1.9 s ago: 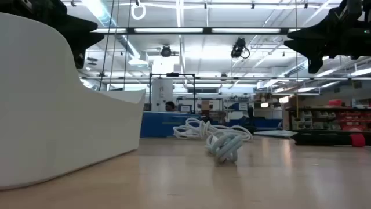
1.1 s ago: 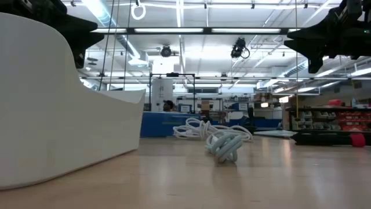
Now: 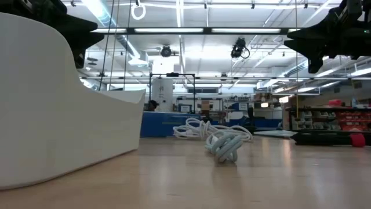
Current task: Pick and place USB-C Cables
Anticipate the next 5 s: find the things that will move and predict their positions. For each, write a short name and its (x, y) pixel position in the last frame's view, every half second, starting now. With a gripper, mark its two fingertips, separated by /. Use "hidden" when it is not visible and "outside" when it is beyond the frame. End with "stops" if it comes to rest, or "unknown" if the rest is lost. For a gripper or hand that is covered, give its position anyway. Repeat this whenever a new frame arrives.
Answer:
right gripper: (288, 35)/(284, 43) (288, 35)/(284, 43) (288, 35)/(284, 43) (288, 34)/(284, 43) (288, 34)/(284, 42) (288, 33)/(284, 41) (286, 39)/(282, 46) (282, 52)/(279, 60) (280, 67)/(278, 74) (313, 102)/(310, 103) (352, 123)/(337, 126)

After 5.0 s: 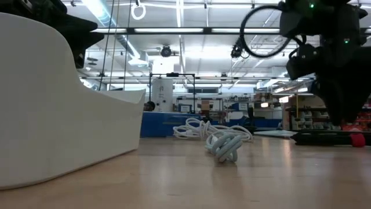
black cable bundle with red strap: (339, 139) (339, 139) (339, 139) (297, 104) (217, 28) hidden (84, 26) (89, 46) (94, 65) hidden hidden
right gripper: (351, 122)/(337, 125) (368, 143)/(347, 136) (361, 144)/(352, 141) (305, 111)/(300, 106) (216, 25)/(218, 26) outside (67, 15)/(72, 21) (79, 42)/(83, 51) (91, 69)/(93, 81) (95, 78)/(104, 92) (122, 49)/(136, 68)

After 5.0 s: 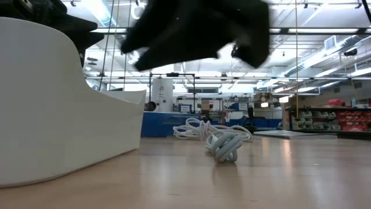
pale blue-grey cable bundle: (224, 147) (224, 147) (225, 147) (203, 126) (146, 65) hidden (88, 7) (87, 6) (85, 4) (83, 3) (64, 11)
right gripper: (122, 49)/(136, 68) (179, 109)/(207, 119) (209, 145)/(239, 150) (198, 134)/(216, 137) (150, 71)/(156, 78) outside (75, 0)/(81, 0) outside outside outside (41, 0)/(46, 6)

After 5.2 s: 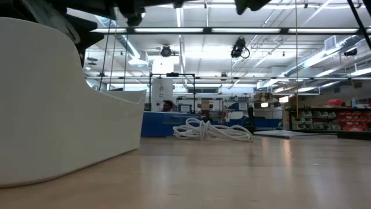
pale blue-grey cable bundle: (51, 17) (51, 39) hidden hidden hidden hidden hidden hidden hidden hidden hidden
white cable bundle: (212, 131) (212, 131) (212, 131) (212, 131) (212, 131) (212, 131) (212, 131) (212, 131) (213, 131) (206, 126) (160, 86)
right gripper: (41, 0)/(46, 6) (56, 42)/(61, 55) (71, 64)/(81, 76) (84, 72)/(96, 88) (112, 49)/(119, 68) (150, 36)/(150, 47) (175, 79)/(177, 84) (201, 121)/(204, 120) (206, 131)/(207, 129) (200, 129)/(201, 128) (152, 84)/(154, 86)

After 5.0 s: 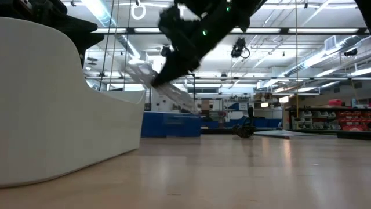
white cable bundle: (160, 86) (118, 28) (94, 25) (74, 35) (67, 52) (71, 52) (59, 49) (51, 51) (51, 51) hidden hidden
right gripper: (152, 84)/(154, 86) (106, 14)/(111, 14) (87, 15)/(91, 19) (73, 33)/(78, 44) (66, 47)/(76, 65) (67, 41)/(76, 58) (67, 41)/(76, 56) (72, 26)/(82, 35) (77, 11)/(85, 13) (71, 67)/(77, 80) (80, 44)/(85, 48)

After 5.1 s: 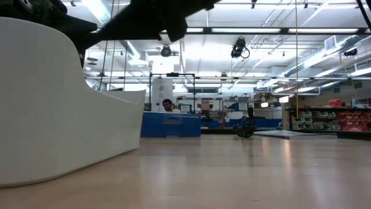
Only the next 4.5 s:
small black cable bundle: (245, 127) (245, 127) (245, 127) (245, 127) (246, 127) (250, 129) (247, 130) (223, 108) (194, 68) (169, 23)
right gripper: (82, 39)/(87, 42) (144, 65)/(144, 67) (205, 91)/(200, 93) (246, 113)/(236, 113) (252, 127)/(241, 126) (250, 137)/(247, 136) (248, 136)/(246, 135) (224, 114)/(222, 112) (190, 67)/(188, 67) (155, 13)/(154, 17)

